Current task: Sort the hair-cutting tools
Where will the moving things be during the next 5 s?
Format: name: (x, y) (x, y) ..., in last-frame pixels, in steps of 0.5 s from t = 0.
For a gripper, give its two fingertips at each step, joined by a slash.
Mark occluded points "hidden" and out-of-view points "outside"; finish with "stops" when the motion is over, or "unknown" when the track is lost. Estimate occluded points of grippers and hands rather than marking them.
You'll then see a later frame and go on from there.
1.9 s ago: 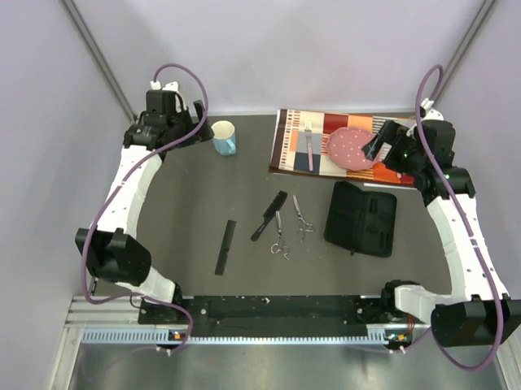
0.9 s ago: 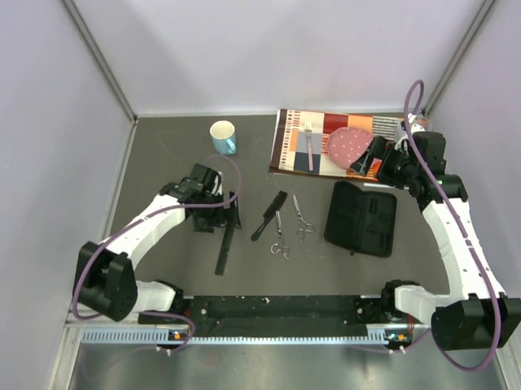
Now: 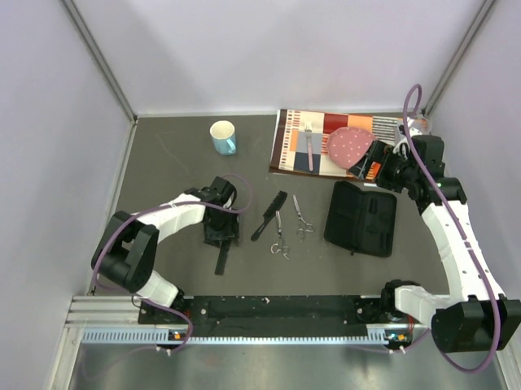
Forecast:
straight black comb: (225, 247) (225, 248) (228, 248) (228, 246) (231, 238) (252, 220) (272, 204) (276, 200) (282, 187) (334, 169) (375, 173)
robot's left gripper: (221, 246)/(238, 244) (222, 246)/(233, 246) (225, 246)/(233, 246) (225, 245)/(232, 245) (228, 235)/(235, 236) (244, 220)/(251, 221) (270, 202)/(277, 203) (276, 199)/(283, 201) (268, 195)/(290, 201) (272, 189)/(295, 198) (315, 222)/(332, 229)
robot's right gripper: (351, 170)/(375, 178) (353, 170)/(377, 178) (353, 170)/(378, 179) (353, 170)/(377, 179) (350, 171)/(373, 180) (305, 190)/(326, 191) (281, 188)/(298, 189) (277, 182)/(288, 183) (280, 176)/(280, 176) (339, 143)/(339, 143) (391, 152)/(391, 152)

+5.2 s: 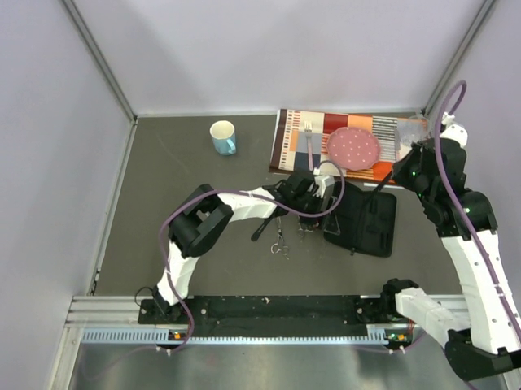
straight black comb: (380, 186) (380, 198) (377, 213) (375, 225) (374, 232) (374, 235) (374, 237) (374, 239) (374, 240) (373, 237) (371, 231)
open black tool case: (361, 219) (358, 219) (349, 212) (346, 210) (348, 215) (347, 215) (345, 216) (346, 217) (344, 216) (345, 216) (351, 218)
robot's left gripper: (323, 227)/(339, 231) (340, 222)/(340, 222) (326, 216)/(326, 216) (328, 237)/(346, 229) (300, 229)/(326, 232) (315, 175)/(340, 186) (311, 187)/(320, 191) (317, 196)/(317, 196) (303, 210)/(303, 210) (314, 220)/(314, 220) (307, 199)/(324, 197)
robot's right gripper: (397, 164)/(397, 164) (403, 175)/(403, 175) (393, 187)/(393, 187) (388, 208)/(388, 208) (391, 210)/(391, 210) (388, 210)/(388, 210) (386, 212)/(386, 212) (387, 215)/(387, 215) (387, 222)/(387, 222) (385, 215)/(385, 215) (387, 211)/(387, 211)

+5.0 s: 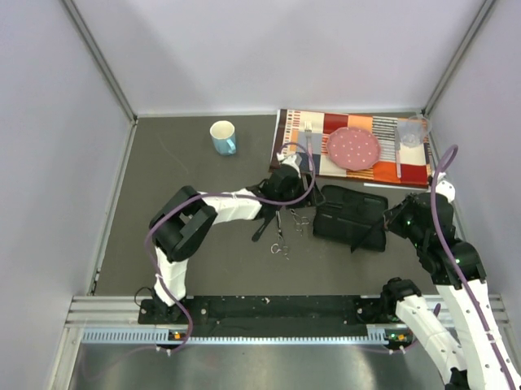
straight black comb: (371, 231) (370, 226) (366, 223) (359, 214) (357, 198) (356, 201) (355, 209) (354, 210) (357, 207) (366, 181) (368, 177)
open black tool case: (351, 218) (351, 218) (346, 212) (330, 197) stops
robot's left gripper: (306, 202)/(324, 199) (317, 195)/(328, 194) (319, 196)/(319, 196) (296, 181)/(305, 179) (296, 170)/(309, 169) (307, 215)/(314, 214) (306, 216)/(314, 215) (306, 216)/(314, 215) (307, 218)/(317, 217) (312, 202)/(326, 207) (328, 184)/(329, 191)
robot's right gripper: (387, 212)/(387, 212) (385, 208)/(385, 208) (382, 206)/(382, 206) (372, 196)/(372, 196) (369, 183)/(369, 183) (376, 190)/(376, 190) (377, 196)/(377, 196) (378, 203)/(378, 203) (380, 200)/(380, 200) (380, 171)/(380, 171) (378, 167)/(378, 167)

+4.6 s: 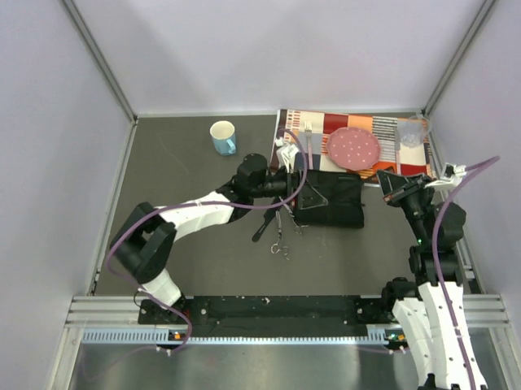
straight black comb: (368, 179) (368, 176) (371, 173) (371, 172) (353, 166) (313, 186) (300, 205) (300, 209) (300, 211) (301, 210) (301, 206)
robot's left gripper: (315, 195)/(327, 201) (331, 187)/(332, 194) (334, 186)/(337, 190) (342, 189)/(341, 189) (336, 186)/(336, 186) (293, 186)/(293, 186) (288, 204)/(288, 204) (287, 205)/(287, 205) (287, 209)/(287, 209) (290, 207)/(290, 207) (285, 208)/(285, 208)
robot's right gripper: (379, 169)/(379, 169) (378, 167)/(378, 167) (385, 162)/(385, 162) (386, 161)/(386, 161) (377, 164)/(383, 173) (368, 180)/(376, 188) (350, 212)/(353, 215) (352, 223)/(353, 223) (351, 219)/(352, 220) stops

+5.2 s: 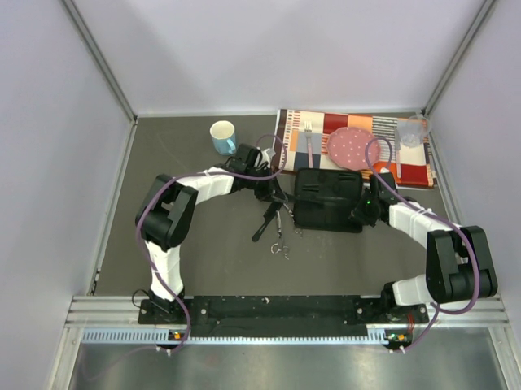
straight black comb: (301, 202) (300, 211) (300, 212) (301, 213) (301, 211) (301, 212) (300, 214) (300, 214) (301, 212) (294, 206) (294, 203)
robot's left gripper: (286, 200)/(286, 200) (286, 210)/(286, 210) (288, 213)/(288, 213) (291, 213)/(291, 213) (288, 211)/(288, 211) (290, 213)/(290, 213) (286, 219)/(286, 219) (289, 217)/(289, 217) (290, 217)/(290, 217) (283, 210)/(283, 210) (285, 210)/(285, 210)

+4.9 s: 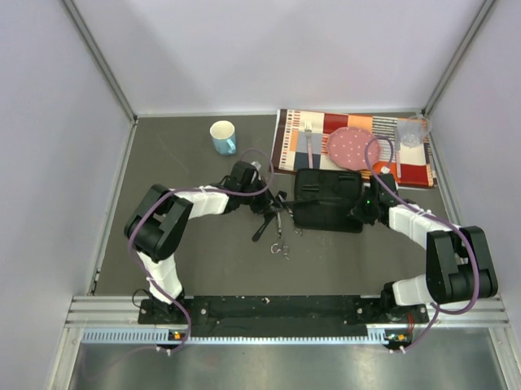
straight black comb: (293, 202) (297, 206) (299, 209) (299, 210) (299, 212) (300, 217) (305, 214) (311, 209) (314, 206) stops
robot's left gripper: (282, 209)/(282, 209) (288, 214)/(288, 214) (289, 217)/(289, 217) (289, 218)/(289, 218) (289, 220)/(289, 220) (289, 225)/(289, 225) (293, 221)/(293, 221) (301, 218)/(301, 218) (302, 214)/(302, 214) (302, 214)/(302, 214) (306, 215)/(306, 215)
robot's right gripper: (350, 215)/(350, 215) (350, 215)/(350, 215) (350, 215)/(350, 215) (350, 215)/(350, 215) (350, 215)/(350, 215) (350, 215)/(351, 215) (350, 215)/(351, 215) (350, 215)/(351, 215) (349, 214)/(350, 214) (355, 204)/(370, 210) (356, 218)/(363, 221)

